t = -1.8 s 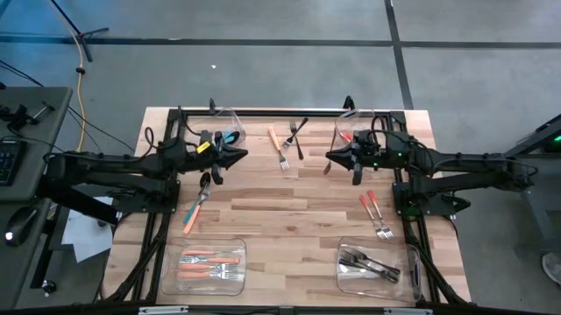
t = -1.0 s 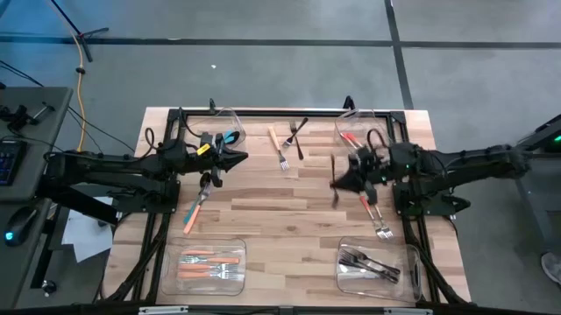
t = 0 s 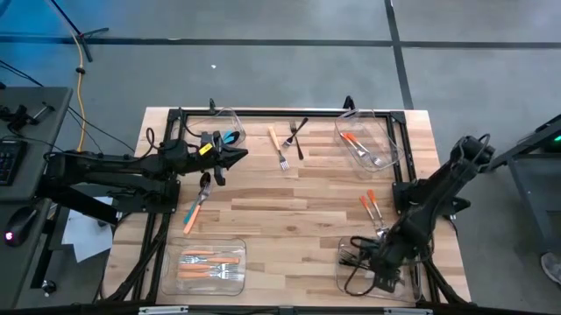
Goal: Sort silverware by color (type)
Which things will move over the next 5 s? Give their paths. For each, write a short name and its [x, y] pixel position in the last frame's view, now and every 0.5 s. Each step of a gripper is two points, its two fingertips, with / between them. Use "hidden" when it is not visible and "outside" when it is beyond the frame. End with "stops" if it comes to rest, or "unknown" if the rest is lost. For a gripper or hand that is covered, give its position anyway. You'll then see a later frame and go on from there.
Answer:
black metal fork: [367, 254] [365, 262] stops
robot's right gripper: [381, 274]/[381, 274] [375, 269]/[375, 269] [372, 270]/[372, 270] [371, 270]/[371, 269] [369, 272]/[371, 267] [370, 276]/[372, 264] [379, 262]/[381, 249] [359, 239]/[363, 227] [300, 202]/[301, 190] [289, 165]/[289, 155] [306, 159]/[306, 152]

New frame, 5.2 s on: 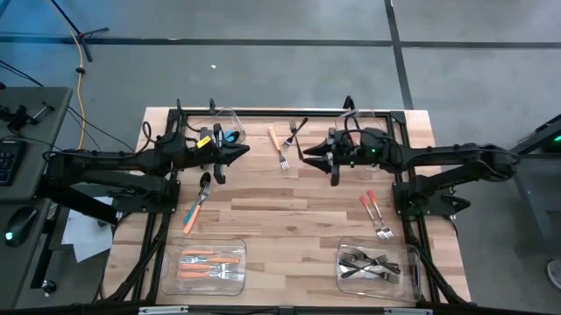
orange-handled fork: [197, 208] [197, 208] [197, 208] [197, 208] [197, 208] [197, 208] [197, 208] [198, 209] [202, 210] [228, 199] [261, 166]
robot's left gripper: [250, 148]/[250, 148] [250, 148]/[250, 148] [250, 148]/[250, 148] [248, 155]/[248, 157] [211, 184]/[217, 190] [202, 195]/[210, 201] [198, 200]/[206, 205] [200, 201]/[207, 206] [206, 205]/[207, 206] [229, 198]/[229, 198] [273, 154]/[273, 154]

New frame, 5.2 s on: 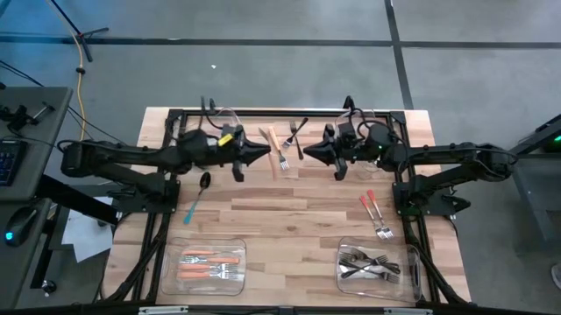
orange-handled fork: [268, 153] [266, 152] [258, 177] [221, 241] [215, 263] stops
robot's left gripper: [271, 148]/[271, 149] [267, 147]/[267, 147] [270, 173]/[270, 173] [225, 237]/[225, 237] [212, 265]/[212, 265] [213, 264]/[213, 264] [214, 261]/[213, 265] [216, 262]/[214, 270] [207, 260]/[204, 270] [238, 196]/[239, 206] [262, 153]/[261, 162]

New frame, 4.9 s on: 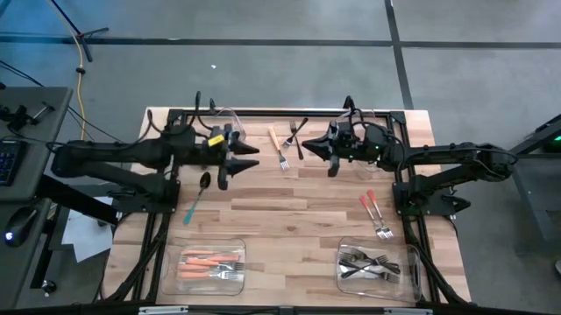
robot's right gripper: [302, 143]/[302, 143] [302, 145]/[302, 145] [302, 145]/[302, 145] [302, 142]/[302, 142] [301, 151]/[302, 148] [301, 161]/[302, 150] [335, 190]/[341, 181] [367, 218]/[379, 212] [362, 220]/[374, 215] [365, 220]/[375, 216] [368, 219]/[369, 219]

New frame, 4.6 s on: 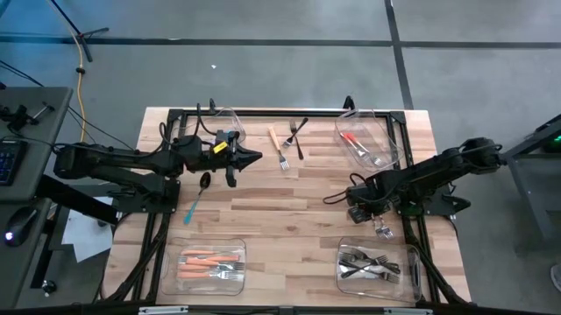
red-handled fork: [372, 217] [370, 216] [353, 208] [314, 189] [294, 168] [299, 150] [316, 133] [346, 125] [360, 136] [361, 144] [358, 147]
robot's right gripper: [367, 220]/[375, 216] [368, 219]/[368, 219] [363, 217]/[363, 217] [309, 194]/[309, 194] [290, 165]/[290, 165] [288, 158]/[288, 158] [301, 150]/[301, 150] [354, 123]/[354, 123] [367, 141]/[367, 141] [363, 151]/[363, 151] [361, 153]/[362, 152]

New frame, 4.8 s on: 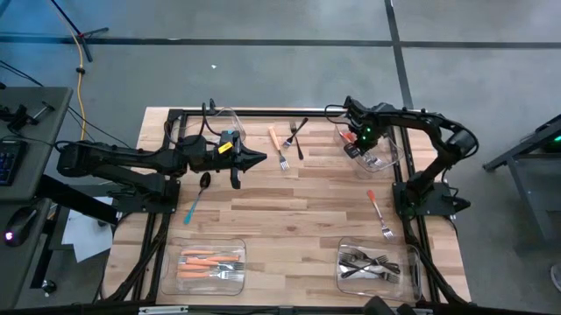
robot's left gripper: [267, 156]/[267, 156] [267, 155]/[267, 155] [267, 155]/[267, 155] [267, 155]/[267, 155] [267, 155]/[267, 155] [267, 152]/[267, 152] [264, 151]/[264, 151] [256, 156]/[256, 156] stops
robot's right gripper: [362, 152]/[362, 152] [360, 153]/[362, 152] [359, 150]/[365, 146] [352, 133]/[358, 129] [324, 116]/[325, 110] [318, 123]/[318, 123] [309, 157]/[309, 157] [320, 159]/[320, 159] [319, 160]/[319, 160] [319, 160]/[319, 160] [346, 186]/[346, 186]

